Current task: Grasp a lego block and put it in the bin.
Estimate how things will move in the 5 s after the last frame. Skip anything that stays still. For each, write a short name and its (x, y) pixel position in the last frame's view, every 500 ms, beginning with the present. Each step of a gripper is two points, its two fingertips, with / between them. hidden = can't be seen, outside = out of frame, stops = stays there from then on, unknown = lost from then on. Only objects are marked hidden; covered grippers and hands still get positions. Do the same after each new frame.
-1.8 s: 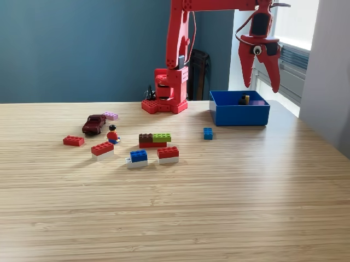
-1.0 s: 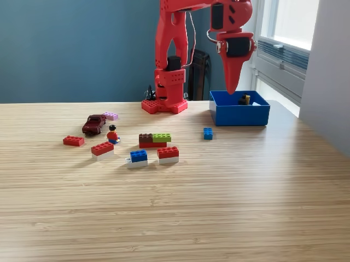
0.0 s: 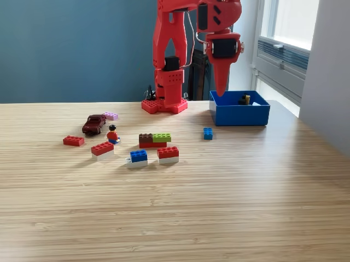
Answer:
lego minifigure with red shirt: (113, 135) (113, 135) (113, 135) (113, 135) (113, 135) (113, 135) (113, 135) (115, 134) (116, 134) (127, 128) (152, 114)
gripper: (222, 97)/(222, 97) (218, 98)/(218, 98) (188, 105)/(188, 105) (143, 106)/(143, 106) (118, 107)/(118, 107) (118, 117)/(114, 120) (120, 121)/(112, 128) (120, 135)/(113, 141) (118, 140)/(115, 143) (119, 138)/(117, 140) (132, 109)/(129, 111)

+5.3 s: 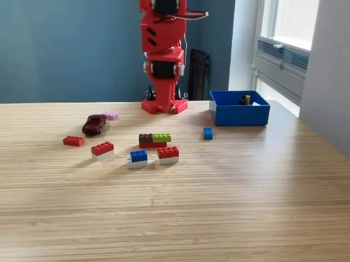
lego minifigure with red shirt: (167, 105) (222, 94) (238, 83) (240, 80) hidden hidden hidden hidden hidden hidden hidden
gripper: (169, 110)/(168, 112) (223, 100)/(224, 102) (237, 88)/(240, 89) (236, 87)/(247, 91) (237, 88)/(248, 92) (211, 98)/(211, 98) (174, 102)/(174, 102) (169, 102)/(169, 102) (169, 101)/(169, 101) (164, 100)/(164, 100) (164, 108)/(164, 108)

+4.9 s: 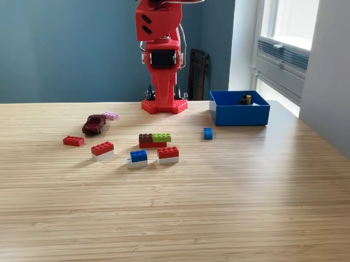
red and white lego block: (168, 155) (168, 155) (168, 155) (168, 155) (168, 155) (171, 149) (190, 128) (224, 98) (244, 83) (236, 89) (223, 98)
gripper: (164, 105)/(164, 105) (164, 113)/(164, 113) (169, 120)/(172, 124) (169, 147)/(172, 156) (170, 158)/(172, 163) (172, 154)/(173, 157) (191, 134)/(192, 136) (225, 102)/(228, 103) (248, 86)/(251, 87) (244, 83)/(248, 84) (243, 84)/(260, 87)

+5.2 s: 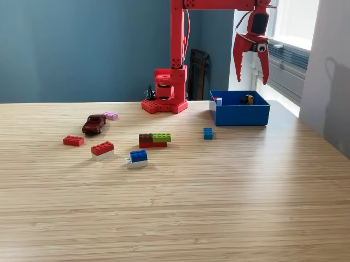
gripper: (243, 84)/(260, 87) (234, 94)/(234, 94) (182, 107)/(182, 107) (180, 109)/(180, 109) (180, 110)/(180, 110) (164, 113)/(164, 113) (121, 113)/(121, 113) (97, 108)/(97, 108) (97, 110)/(79, 112) (103, 119)/(82, 122) (108, 124)/(93, 126)

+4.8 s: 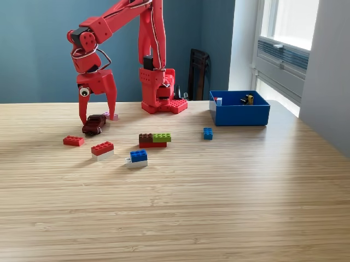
dark red toy car: (94, 124) (97, 121) (111, 116) (168, 105) (221, 91) (253, 77) (249, 81) (238, 105) stops
gripper: (109, 122)/(90, 126) (108, 123)/(98, 125) (106, 112)/(95, 114) (149, 98)/(140, 101) (225, 90)/(227, 93) (249, 76)/(258, 77) (247, 76)/(257, 78) (247, 77)/(264, 80) (224, 88)/(224, 88) (169, 95)/(169, 95) (169, 95)/(169, 95)

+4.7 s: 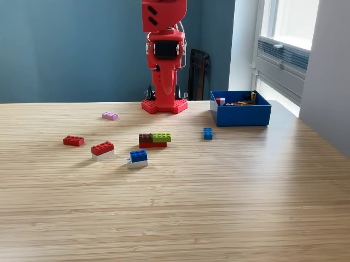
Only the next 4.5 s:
blue and white lego block: (137, 159) (137, 159) (137, 159) (137, 159) (137, 159) (137, 159) (137, 159) (137, 159) (143, 150) (172, 121)
gripper: (169, 95)/(169, 95) (169, 96)/(169, 96) (161, 106)/(161, 106) (139, 111)/(139, 111) (124, 116)/(124, 116) (125, 140)/(126, 150) (137, 155)/(141, 166) (141, 163)/(142, 168) (146, 155)/(146, 158) (174, 128)/(174, 131)

